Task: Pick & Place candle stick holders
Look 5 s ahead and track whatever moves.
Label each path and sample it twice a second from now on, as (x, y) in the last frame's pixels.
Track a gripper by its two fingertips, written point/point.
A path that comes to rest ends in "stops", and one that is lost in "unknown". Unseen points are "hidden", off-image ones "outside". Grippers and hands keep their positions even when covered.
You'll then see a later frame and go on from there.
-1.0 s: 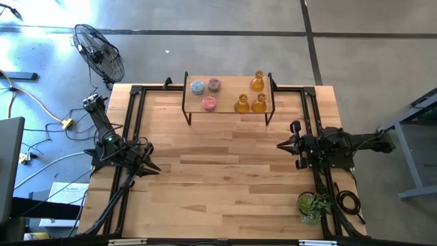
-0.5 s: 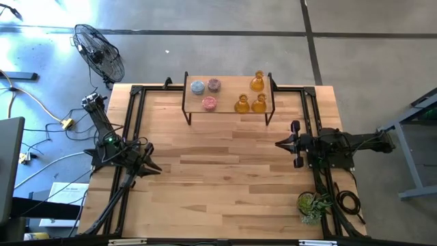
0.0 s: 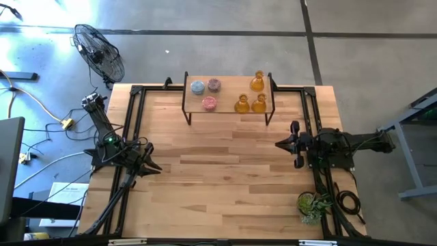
robot's left gripper: (162, 171)/(161, 173) (162, 171)/(161, 174) (162, 171)/(161, 174) (163, 170)/(162, 172) (168, 164)/(167, 167) (173, 156)/(172, 159) (173, 155)/(173, 157) (174, 149)/(174, 152) stops

